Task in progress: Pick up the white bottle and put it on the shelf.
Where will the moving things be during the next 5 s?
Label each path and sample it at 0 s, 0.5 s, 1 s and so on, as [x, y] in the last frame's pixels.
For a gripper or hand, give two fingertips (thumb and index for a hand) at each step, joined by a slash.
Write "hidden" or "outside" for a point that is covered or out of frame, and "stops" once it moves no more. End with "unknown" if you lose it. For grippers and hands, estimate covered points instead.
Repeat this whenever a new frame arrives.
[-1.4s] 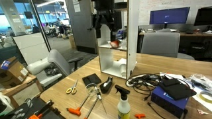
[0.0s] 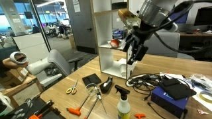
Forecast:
white spray bottle with yellow label: [124, 104] [124, 104] [124, 104] [124, 104] [124, 104] [122, 105] [120, 105] [121, 105] [124, 104] [126, 92] [123, 70]
white VR controller: [18, 59] [19, 69] [19, 77] [19, 85] [19, 90] [17, 94] [15, 96] [15, 95] [11, 84] [5, 67] [0, 50]
human hand: [19, 59]/[26, 63] [20, 69]/[26, 74] [19, 77]/[24, 82] [19, 85]/[23, 91] [18, 90]/[21, 96] [16, 93]/[19, 99] [14, 96]/[17, 101] [14, 94]/[17, 100] [10, 83]/[14, 89] [6, 70]/[10, 76] outside
gripper: [130, 65]/[125, 53] [136, 79]/[133, 66] [134, 90]/[133, 75] [129, 98]/[129, 83] [124, 107]/[125, 92] [118, 109]/[121, 95] [113, 109]/[116, 96] [112, 106]/[114, 100] [114, 103]/[114, 102] [116, 92]/[116, 91] [115, 71]/[115, 71]

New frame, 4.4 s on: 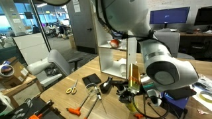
white spray bottle with yellow label: [127, 97] [124, 75] [120, 52] [114, 38] [107, 29] [101, 21] [98, 22] [99, 27] [104, 33] [111, 35] [116, 37]
white VR controller: [6, 71] [1, 52] hidden hidden hidden hidden hidden hidden hidden hidden hidden
human hand: [6, 70]/[10, 76] outside outside outside outside outside outside outside [2, 39]/[4, 43] [3, 37]/[5, 42] outside
gripper: [116, 95]/[116, 94] [115, 76]/[116, 75] [112, 54]/[112, 54] [106, 41]/[105, 41] [101, 32]/[101, 32] [95, 26]/[95, 26] [93, 27]/[92, 27] [96, 33]/[96, 33] [100, 39]/[100, 39] [110, 42]/[110, 42] [116, 41]/[115, 41]

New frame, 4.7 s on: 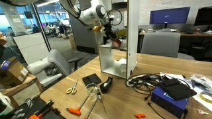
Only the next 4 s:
white spray bottle with yellow label: [115, 36] [117, 38] [118, 41] stops
gripper: [114, 41]/[114, 41] [117, 40]/[115, 40] [119, 39]/[114, 38] [115, 39]/[111, 39] [113, 39]/[108, 39] [104, 29]/[98, 29] [95, 27]/[89, 28] [90, 28]/[82, 28] [81, 37]/[72, 37]

